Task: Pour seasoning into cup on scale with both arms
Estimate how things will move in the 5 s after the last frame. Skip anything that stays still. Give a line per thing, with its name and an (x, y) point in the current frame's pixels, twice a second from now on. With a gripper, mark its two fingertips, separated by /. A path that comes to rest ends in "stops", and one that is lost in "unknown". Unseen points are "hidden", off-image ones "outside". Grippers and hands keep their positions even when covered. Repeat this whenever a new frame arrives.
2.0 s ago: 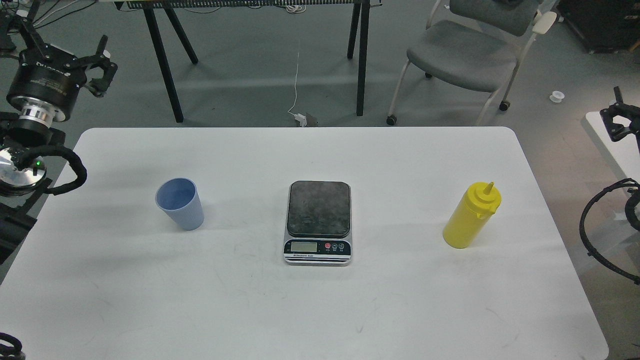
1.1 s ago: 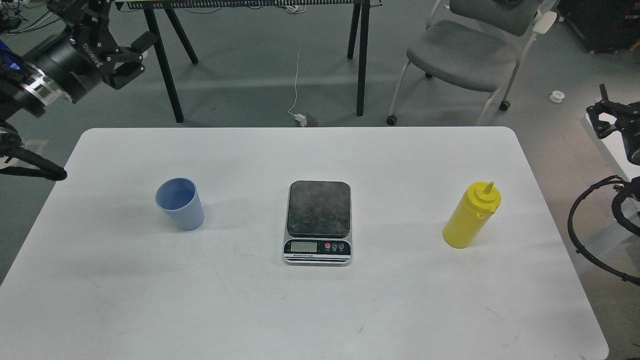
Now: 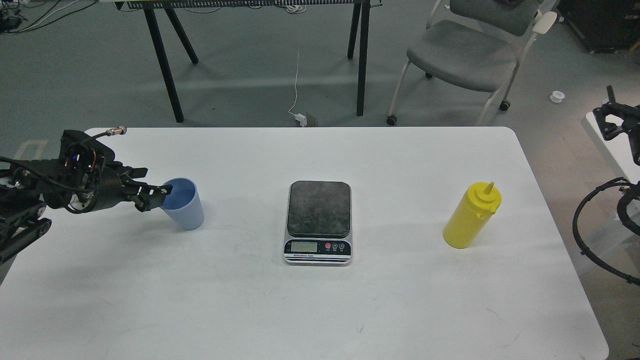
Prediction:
blue cup: (181, 204) (181, 204) (223, 164) (297, 182) (322, 191) stops
robot's left gripper: (170, 190)/(149, 175) (173, 189)/(172, 188) (208, 152)/(208, 151) (314, 159)/(313, 158) (316, 172)/(314, 170) (329, 177)/(308, 160) (337, 41)/(315, 66) outside outside stops
robot's right gripper: outside/(616, 85) outside/(617, 85) outside/(626, 88) outside outside outside outside outside/(596, 207) (552, 235)/(504, 249) (515, 211)/(468, 223) (493, 211)/(452, 223)

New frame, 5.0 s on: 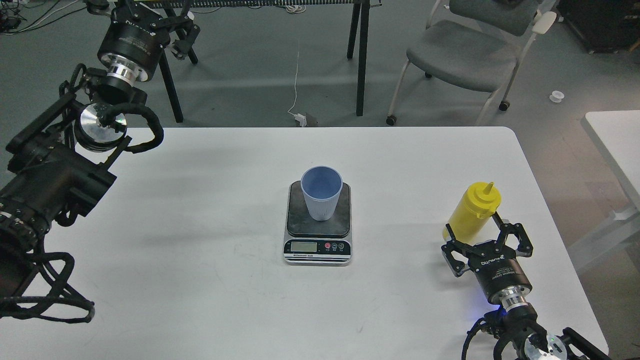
yellow squeeze bottle: (471, 215) (475, 205) (483, 134) (420, 74) (373, 69) (347, 85) (321, 101) (406, 65) (460, 87) (475, 161) (462, 198)
robot's left gripper: outside/(186, 1) outside/(186, 1) outside (109, 11)/(160, 41) (108, 23)/(158, 51) (108, 22)/(158, 51) (109, 22)/(160, 51) (105, 21)/(155, 50) (107, 21)/(157, 50) (103, 18)/(153, 48) (96, 4)/(149, 38)
robot's right gripper: (493, 211)/(452, 223) (487, 193)/(464, 198) (496, 124)/(474, 135) (420, 51)/(415, 68) (324, 95)/(336, 94) (298, 131)/(311, 124) (295, 132)/(308, 124) (382, 63)/(391, 72) (472, 71)/(455, 89) (498, 152)/(475, 157) (467, 185)/(443, 187)

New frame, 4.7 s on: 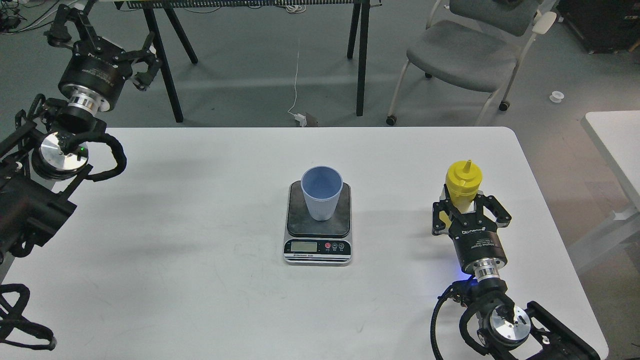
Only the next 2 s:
yellow squeeze bottle: (461, 193) (462, 203) (463, 212) stops
robot's left gripper: (96, 3)/(148, 36) (97, 5)/(149, 38) (99, 5)/(151, 38) (95, 6)/(148, 39) (92, 41)/(145, 67)
robot's right gripper: (475, 180)/(453, 182) (471, 192)/(443, 195) (489, 209)/(445, 213) (541, 234)/(495, 243) outside/(633, 84)

